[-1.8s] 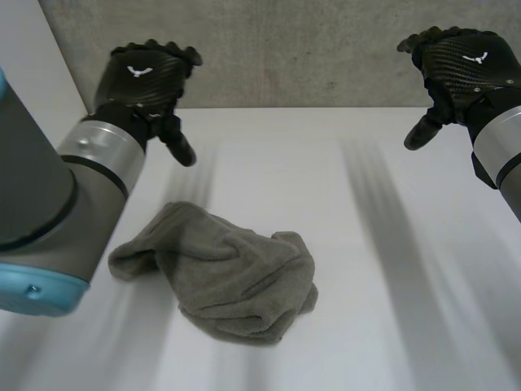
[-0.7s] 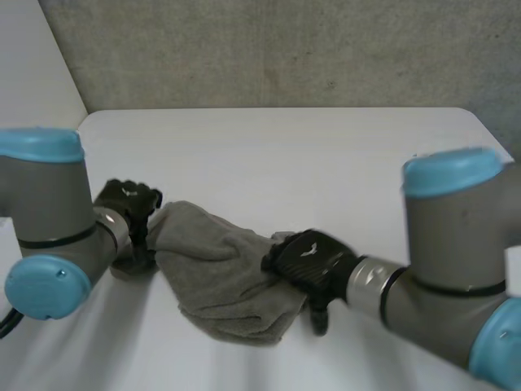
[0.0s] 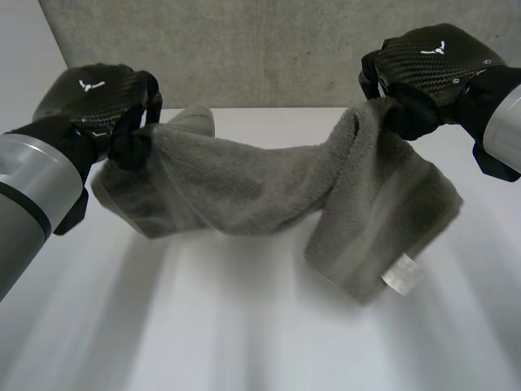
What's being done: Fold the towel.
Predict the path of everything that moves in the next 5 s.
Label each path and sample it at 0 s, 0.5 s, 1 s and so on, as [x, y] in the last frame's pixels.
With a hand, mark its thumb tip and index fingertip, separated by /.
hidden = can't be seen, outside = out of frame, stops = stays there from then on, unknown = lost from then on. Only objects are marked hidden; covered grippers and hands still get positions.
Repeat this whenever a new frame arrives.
gray towel: [285, 193] [291, 231] [286, 225] [286, 225] [286, 225] [286, 224] [287, 222] [287, 222] [287, 222] [287, 218] [289, 217]
left robot hand: [135, 156]/[154, 124] [189, 197]/[194, 167] [166, 182]/[173, 113] [172, 213]/[183, 147] [177, 243]/[192, 181] [182, 263]/[200, 209] [184, 243]/[200, 212] [175, 240]/[188, 207] stops
right robot hand: [391, 124]/[370, 94] [356, 168]/[332, 130] [384, 193]/[348, 129] [372, 231]/[337, 168] [360, 269]/[326, 206] [350, 299]/[318, 237] [353, 302]/[319, 239] [338, 304]/[306, 247] [313, 303]/[282, 248] [322, 288]/[296, 233] [331, 279]/[306, 232]

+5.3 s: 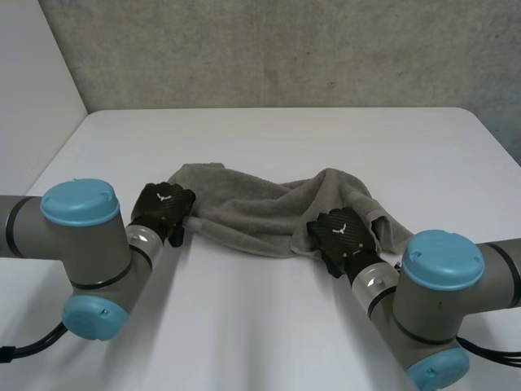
gray towel: [290, 216] [270, 188] [255, 169] [273, 93] [271, 117] [256, 192] [252, 196] [254, 201] [263, 210] [273, 219] [277, 220]
left robot hand: [176, 244]/[189, 211] [126, 164]/[141, 125] [106, 101]/[121, 63] [117, 95]/[125, 58] [124, 164]/[131, 132] [135, 238]/[149, 201] [150, 254]/[174, 203] [156, 259]/[184, 210] [141, 250]/[169, 206] [126, 241]/[155, 202] [127, 230]/[153, 185]
right robot hand: [335, 274]/[312, 232] [454, 125]/[438, 98] [464, 52]/[444, 18] [431, 66]/[409, 17] [418, 145]/[395, 97] [405, 227]/[380, 183] [406, 240]/[382, 197] [411, 242]/[386, 200] [435, 229]/[405, 189] [459, 216]/[424, 177] [457, 212]/[424, 167]

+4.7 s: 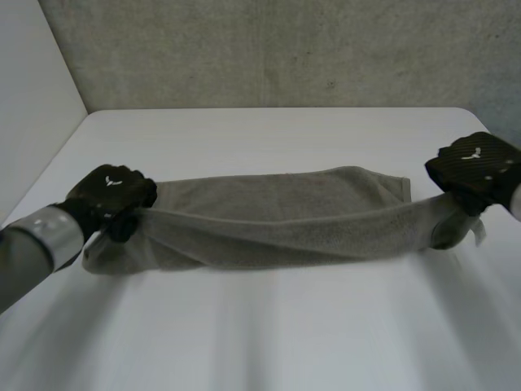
gray towel: [277, 222] [277, 218] [277, 213] [278, 209] [284, 209] [313, 208] [313, 211] [306, 211] stops
left robot hand: [120, 237]/[149, 200] [132, 226]/[155, 175] [144, 215]/[162, 150] [153, 209]/[165, 133] [152, 222]/[160, 146] [153, 226]/[161, 149] [153, 227]/[161, 150] [157, 222]/[166, 143] [164, 227]/[175, 149] [167, 233]/[177, 156] [200, 232]/[217, 155]
right robot hand: [468, 211]/[432, 173] [449, 212]/[418, 164] [430, 214]/[403, 155] [418, 221]/[397, 159] [438, 243]/[424, 198] [471, 223]/[460, 187] [408, 128]/[389, 81] [307, 194]/[272, 134] [363, 191]/[347, 142] [362, 206]/[354, 163] [354, 216]/[344, 179]

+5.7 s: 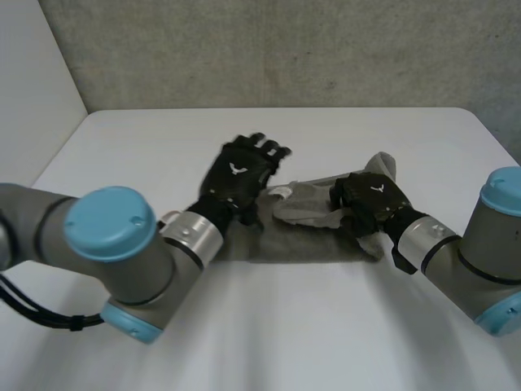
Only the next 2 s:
gray towel: [304, 218] [302, 218] [300, 220] [288, 220] [282, 220]
left robot hand: [259, 228]/[287, 152] [284, 248]/[310, 200] [278, 240]/[300, 196] [223, 251]/[242, 205] [197, 253]/[217, 202]
right robot hand: [348, 226]/[335, 198] [349, 234]/[335, 205] [366, 235]/[325, 185] [362, 246]/[332, 181] [355, 256]/[330, 187]

